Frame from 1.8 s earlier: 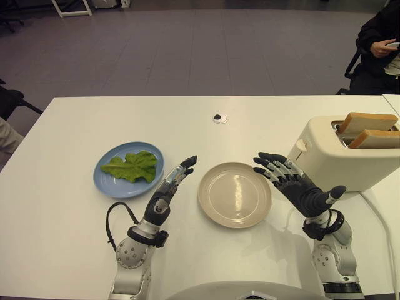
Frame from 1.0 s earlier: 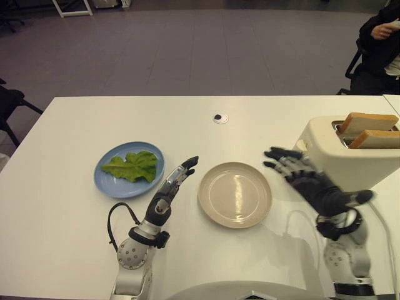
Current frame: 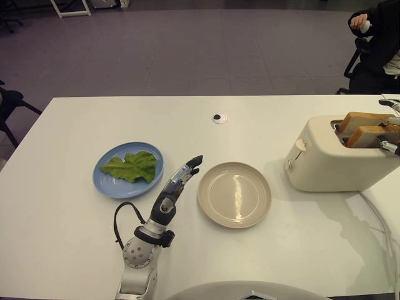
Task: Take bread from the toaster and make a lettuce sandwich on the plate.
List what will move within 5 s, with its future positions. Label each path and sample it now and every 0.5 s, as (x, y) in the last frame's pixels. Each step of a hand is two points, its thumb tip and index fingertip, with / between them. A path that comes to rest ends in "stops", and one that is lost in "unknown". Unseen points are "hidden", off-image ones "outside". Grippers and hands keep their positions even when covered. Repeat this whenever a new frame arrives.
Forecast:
white bread slice: (370, 142) (321, 162) (272, 181) (239, 195) stops
green lettuce leaf: (132, 166) (132, 166) (132, 166) (132, 166) (132, 166) (132, 166) (133, 166) (136, 168) (191, 175) (245, 183) (245, 185)
left robot hand: (166, 206)/(202, 156) (166, 203)/(202, 155) (166, 200)/(201, 154) (165, 197)/(201, 151) (152, 168)/(156, 124) (141, 181)/(131, 149) (137, 184)/(127, 161) (132, 180)/(131, 164) (182, 178)/(186, 166) (231, 179)/(237, 167) (219, 184)/(227, 160)
right robot hand: (379, 138)/(382, 124) (326, 154)/(324, 143) (272, 171)/(266, 161) (232, 184)/(220, 168) (249, 194)/(222, 171) (266, 209)/(226, 175) (268, 215)/(224, 177) (267, 216)/(223, 178) (300, 171)/(262, 131) (338, 126)/(306, 85) (355, 129)/(335, 96)

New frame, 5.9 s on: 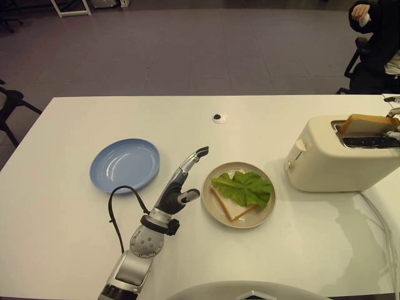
white bread slice: (239, 196) (239, 196) (239, 196) (239, 196) (239, 196) (239, 196) (238, 204) (242, 208) (241, 206) (234, 191) (228, 177)
white bread slice: (366, 131) (367, 97) (320, 121) (244, 189) (241, 187) (245, 179) (240, 189) (243, 194) (242, 194) (235, 180) (229, 165)
green lettuce leaf: (244, 188) (244, 188) (244, 189) (244, 190) (244, 190) (244, 189) (243, 195) (248, 199) (248, 198) (241, 185) (235, 172)
beige plate: (239, 195) (239, 195) (239, 195) (239, 195) (239, 195) (239, 195) (238, 200) (242, 204) (240, 202) (234, 189) (228, 175)
left robot hand: (199, 194)/(208, 149) (194, 190)/(202, 148) (192, 187)/(200, 147) (193, 188)/(202, 148) (194, 192)/(203, 151) (195, 194)/(204, 152) (210, 208)/(216, 165) (239, 248)/(246, 202) (234, 248)/(243, 206) (223, 234)/(231, 203) (213, 220)/(218, 201)
right robot hand: (386, 134)/(388, 116) (395, 90)/(396, 75) (342, 104)/(338, 92) (251, 167)/(243, 158) (247, 167)/(240, 158) (251, 160)/(244, 151) (241, 170)/(233, 161) (235, 167)/(228, 159) (222, 144)/(218, 137) (232, 170)/(227, 161) (241, 195)/(236, 185)

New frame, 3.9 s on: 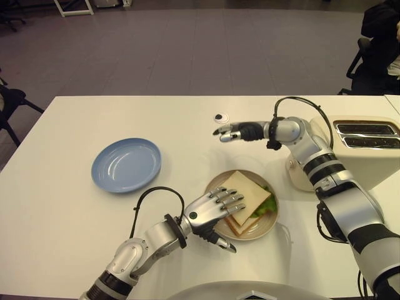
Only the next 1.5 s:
white bread slice: (242, 209) (235, 194) (229, 180) (224, 168)
white bread slice: (243, 197) (237, 183) (230, 168) (225, 157)
green lettuce leaf: (249, 201) (243, 187) (236, 174) (231, 164)
beige plate: (241, 204) (235, 191) (229, 178) (224, 167)
left robot hand: (236, 251)/(245, 206) (225, 237)/(233, 204) (215, 223)/(221, 201) (207, 211)/(211, 199)
right robot hand: (221, 139)/(216, 132) (230, 165)/(225, 156) (239, 190)/(234, 180) (246, 211)/(242, 199)

